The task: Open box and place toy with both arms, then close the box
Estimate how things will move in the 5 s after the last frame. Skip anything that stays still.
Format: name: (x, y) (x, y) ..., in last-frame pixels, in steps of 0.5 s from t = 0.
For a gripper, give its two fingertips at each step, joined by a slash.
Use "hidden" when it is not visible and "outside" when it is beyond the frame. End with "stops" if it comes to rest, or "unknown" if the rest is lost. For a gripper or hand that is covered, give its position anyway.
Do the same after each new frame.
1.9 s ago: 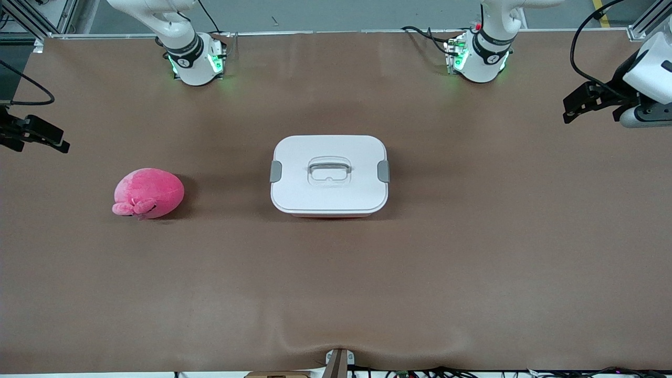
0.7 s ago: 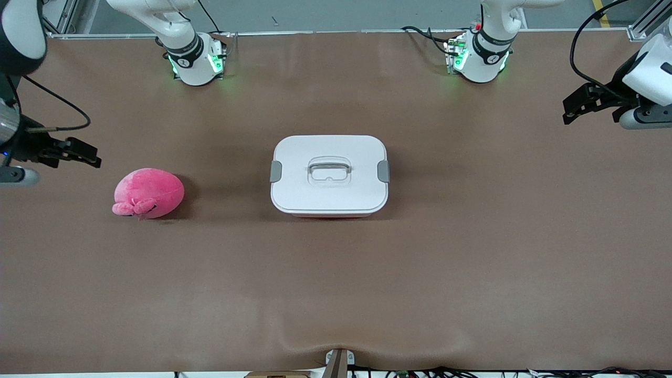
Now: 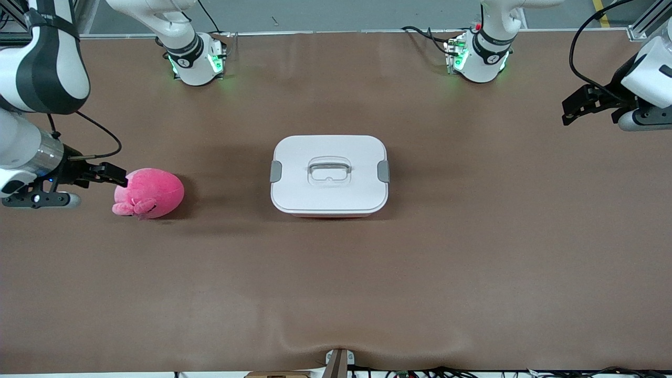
pink plush toy: (149, 193) (149, 193) (149, 193) (149, 193) (149, 193) (149, 193) (149, 193) (149, 193) (156, 199) (161, 204) (169, 203)
robot's left gripper: (565, 122)/(611, 120) (561, 124)/(606, 120) (554, 126)/(598, 119) (538, 129)/(580, 120) (518, 132)/(558, 120) (497, 138)/(534, 123) (467, 149)/(500, 129) (437, 157)/(463, 133) (404, 166)/(423, 138) (382, 167)/(396, 138) (368, 169)/(376, 139)
robot's right gripper: (89, 184)/(125, 183) (107, 190)/(141, 188) (122, 202)/(157, 197) (120, 211)/(153, 200) (129, 211)/(153, 202) (133, 210)/(152, 203) (142, 207)/(145, 206) (139, 206)/(140, 206) (128, 199)/(129, 198) (131, 195)/(132, 194) (141, 191)/(143, 190)

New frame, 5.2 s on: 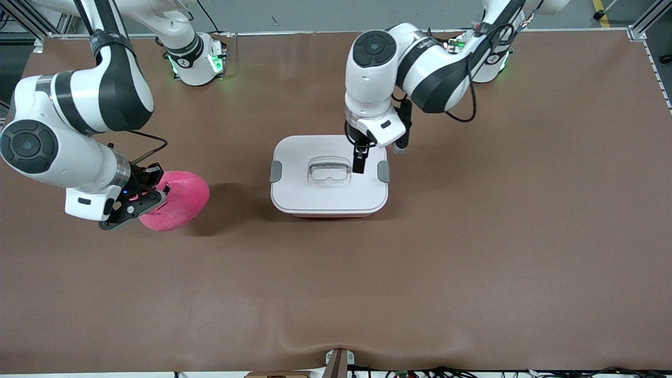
pink plush toy: (173, 201) (182, 194) (175, 191) (172, 189) (167, 185) (166, 184) (177, 178) (192, 173) (213, 166) (238, 157) (263, 149)
white box lid with grey handle: (330, 174) (330, 174) (330, 174) (330, 174) (330, 174) (329, 174) (330, 173) (342, 172) (371, 183) (411, 200) (448, 214)
robot's left gripper: (358, 170)/(363, 141) (339, 168)/(339, 148) (331, 173)/(330, 156) (329, 171)/(329, 159) (328, 168)/(328, 164) (328, 168)/(328, 166) (327, 166)/(327, 164) (338, 163)/(338, 161) (369, 171)/(369, 169) (414, 194)/(414, 192) (452, 210)/(452, 207)
robot's right gripper: (150, 189)/(152, 188) (155, 187)/(156, 186) (152, 180)/(153, 179) (148, 177)/(150, 176) (141, 174)/(143, 173) (141, 172)/(143, 170) (151, 166)/(152, 165) (171, 156)/(172, 155) (202, 141)/(203, 139) (241, 123)/(242, 121) (257, 120)/(257, 118)

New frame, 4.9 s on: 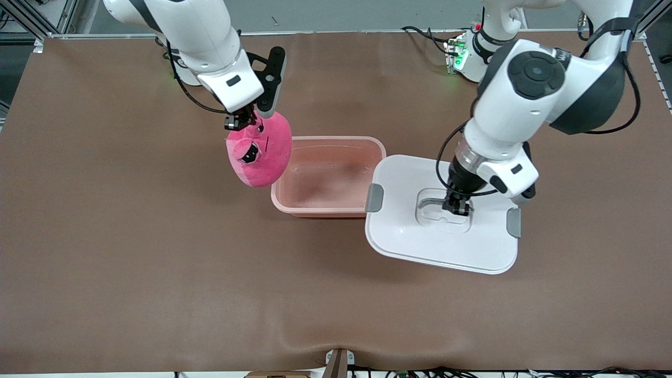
pink plush toy: (258, 149) (279, 147) (291, 152) (292, 160) (292, 163) (293, 165) (298, 168) (315, 173) (331, 178) (340, 181) (340, 181)
white box lid with grey handle: (443, 214) (466, 213) (484, 211) (497, 207) (501, 202) (501, 198) (503, 193) (513, 190) (523, 186) (536, 181) (549, 175)
robot's left gripper: (445, 208)/(446, 206) (472, 211)/(472, 208) (487, 207)/(488, 204) (501, 202)/(502, 199) (506, 198)/(507, 196) (502, 194)/(504, 192) (504, 189)/(506, 187) (505, 187)/(506, 185) (514, 184)/(516, 182) (536, 176)/(538, 174) (554, 171)/(556, 170)
robot's right gripper: (252, 121)/(252, 120) (277, 119)/(278, 118) (293, 129)/(293, 127) (291, 133)/(291, 132) (292, 140)/(292, 139) (294, 144)/(294, 143) (294, 148)/(294, 140) (292, 159)/(290, 128) (246, 173)/(251, 138) (191, 163)/(209, 129) (139, 161)/(172, 132)

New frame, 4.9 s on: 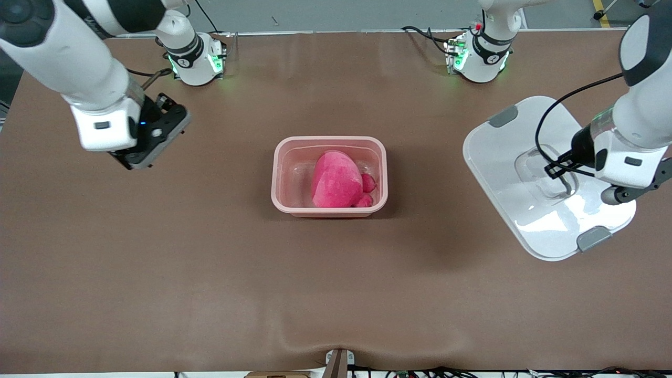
white box lid with grey handle: (548, 177) (551, 167) (476, 165) (435, 167) (395, 169) (357, 171) (347, 172) (337, 173) (330, 174) stops
robot's left gripper: (548, 173)/(551, 172) (551, 162)/(554, 160) (474, 160)/(476, 158) (418, 160)/(419, 158) (380, 164)/(381, 162) (356, 167)/(355, 164) (340, 167)/(340, 165) (331, 165)/(331, 164) stops
robot's right gripper: (152, 162)/(180, 131) (91, 152)/(132, 130) (33, 137)/(79, 138) (36, 141)/(76, 146) (29, 142)/(68, 147) (26, 143)/(69, 145) (30, 145)/(74, 146) (27, 145)/(72, 146) (27, 145)/(72, 146) (24, 147)/(69, 148) (21, 149)/(66, 150)

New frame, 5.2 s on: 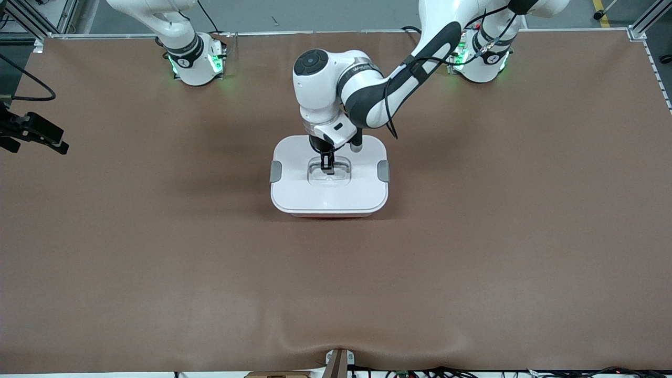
robot's left gripper: (330, 173)/(330, 163) (339, 175)/(341, 149) (384, 177)/(391, 146) (439, 198)/(452, 166) (486, 203)/(508, 173) (529, 194)/(561, 171) (561, 167)/(602, 149) (597, 138)/(644, 127) (593, 125)/(641, 116) stops

